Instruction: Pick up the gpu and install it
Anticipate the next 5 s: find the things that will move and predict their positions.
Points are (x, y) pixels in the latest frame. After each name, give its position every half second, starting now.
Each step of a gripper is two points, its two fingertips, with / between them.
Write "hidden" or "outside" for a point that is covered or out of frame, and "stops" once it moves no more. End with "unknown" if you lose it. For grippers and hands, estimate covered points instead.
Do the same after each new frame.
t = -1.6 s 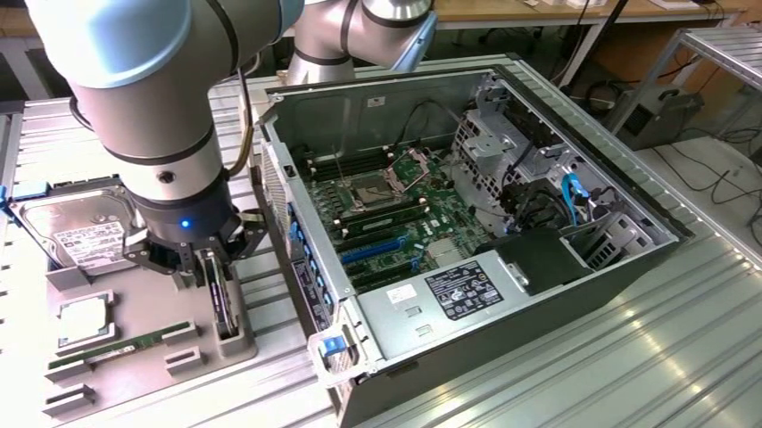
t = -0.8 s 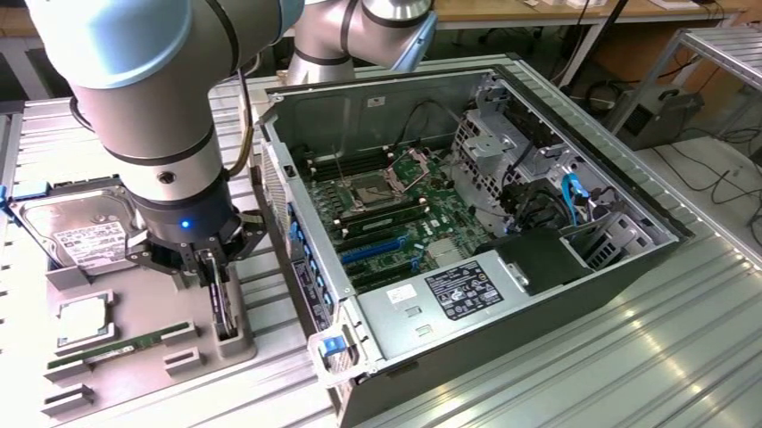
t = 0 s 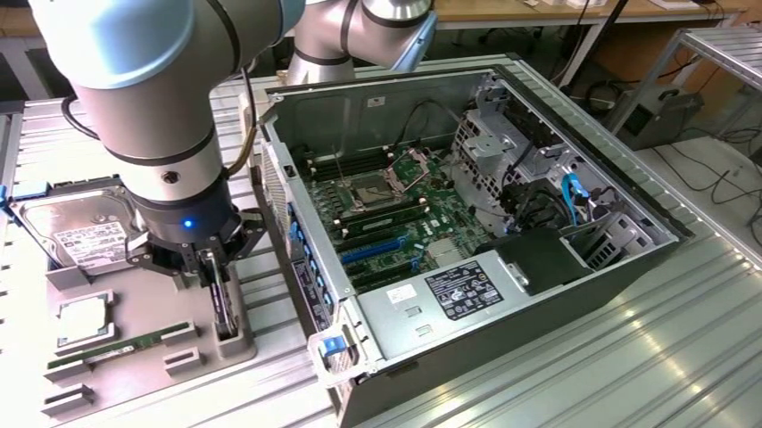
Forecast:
graphics card with black fan: (218, 279) (217, 278) (216, 276) (213, 268) (210, 255) (209, 240) (210, 222) (226, 197) (247, 170) (271, 149) (295, 128)
gripper: (223, 279)/(209, 283) (223, 278)/(208, 282) (222, 274)/(207, 278) (219, 263)/(204, 268) (217, 250)/(200, 254) (216, 234)/(199, 239) (220, 215)/(202, 219) (231, 189)/(212, 193) (250, 163)/(231, 167) (276, 133)/(256, 136) (301, 103)/(281, 106)

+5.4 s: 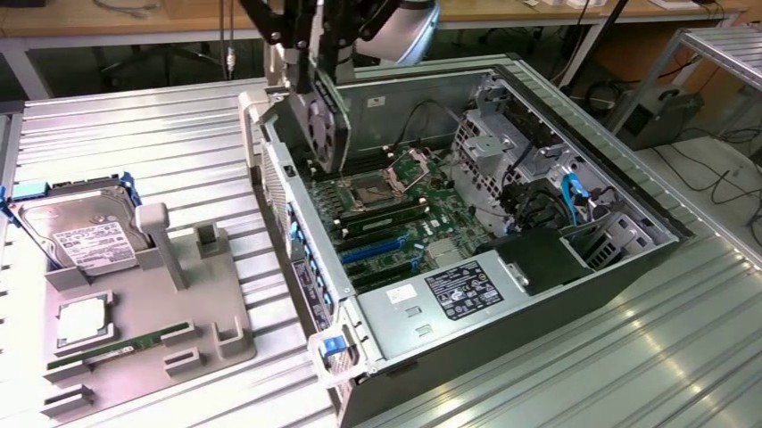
graphics card with black fan: (314, 111) (340, 108) (366, 106) (391, 105) (408, 107) (426, 109) (438, 111) stops
gripper: (321, 87)/(301, 89) (351, 81)/(332, 83) (378, 84)/(361, 86) (402, 88)/(387, 89) (424, 91)/(410, 93) (446, 97)/(433, 98) (451, 101)/(439, 103) stops

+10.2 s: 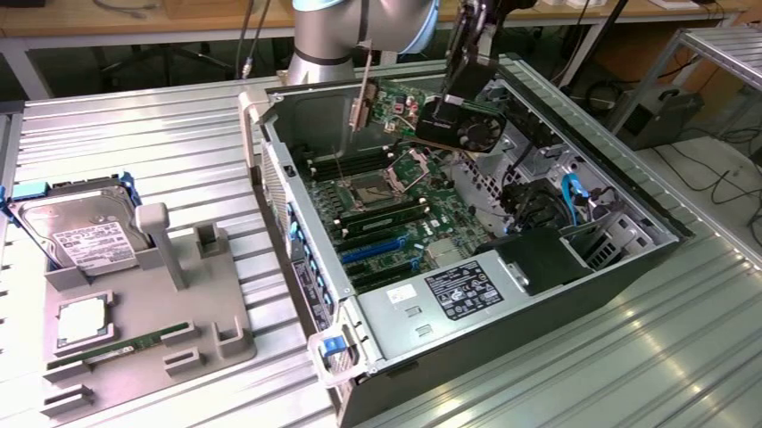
graphics card with black fan: (429, 115) (428, 119) (427, 123) (425, 127) (424, 132) (423, 138) (421, 144) (421, 153) (417, 161) (412, 166) (407, 172)
gripper: (444, 108)/(445, 117) (443, 110)/(445, 119) (442, 112)/(445, 122) (440, 116)/(445, 125) (439, 120)/(444, 130) (437, 125)/(444, 135) (435, 132)/(443, 141) (434, 137)/(443, 146) (427, 144)/(437, 153) (422, 151)/(431, 160) (420, 158)/(428, 166)

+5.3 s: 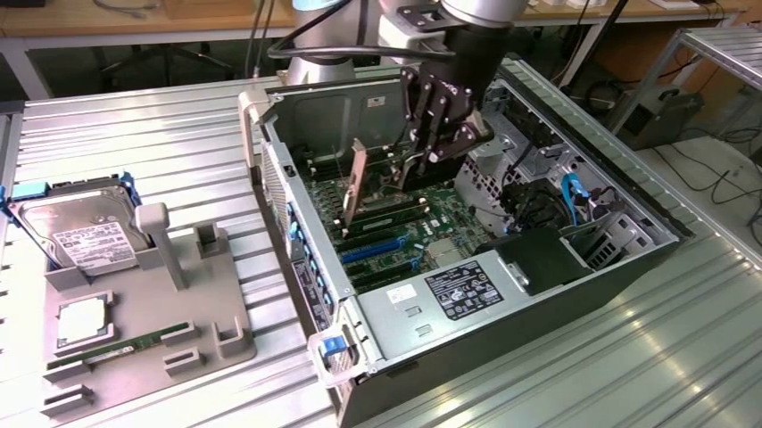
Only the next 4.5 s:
graphics card with black fan: (404, 176) (398, 183) (392, 188) (388, 191) (384, 200) (382, 206) (381, 208) (381, 209) stops
gripper: (417, 162)/(425, 171) (412, 168)/(420, 177) (407, 174)/(414, 183) (403, 176)/(410, 185) (398, 183)/(405, 193) (394, 194)/(401, 203) (394, 194)/(401, 203) (393, 194)/(400, 203) (393, 195)/(400, 204) (392, 201)/(398, 210)

